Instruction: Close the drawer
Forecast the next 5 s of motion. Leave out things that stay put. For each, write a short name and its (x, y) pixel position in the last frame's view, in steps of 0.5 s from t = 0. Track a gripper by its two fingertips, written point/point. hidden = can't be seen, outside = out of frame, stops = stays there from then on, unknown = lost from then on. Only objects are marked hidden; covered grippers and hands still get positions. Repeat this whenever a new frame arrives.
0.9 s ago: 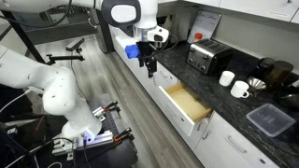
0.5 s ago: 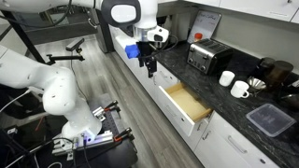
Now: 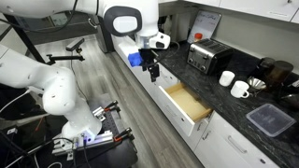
white drawer with wooden interior: (185, 106) (185, 106) (185, 106) (185, 106) (185, 106) (185, 106) (185, 106) (186, 106) (190, 104) (195, 102) (199, 100)
black robot gripper: (153, 82)/(145, 71) (155, 102)/(148, 94) (156, 114)/(150, 106) (158, 115)/(152, 107) (159, 115)/(154, 107) (165, 115)/(159, 107) (172, 114)/(167, 107) (179, 114)/(173, 107) (184, 111)/(178, 105) (189, 109)/(183, 103) (193, 106)/(187, 100)

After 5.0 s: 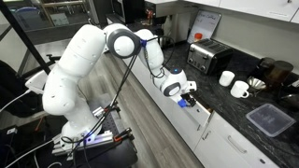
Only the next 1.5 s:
black robot gripper: (193, 106)/(187, 100) (189, 106)/(183, 100) (185, 106)/(180, 99) (183, 105)/(178, 98)

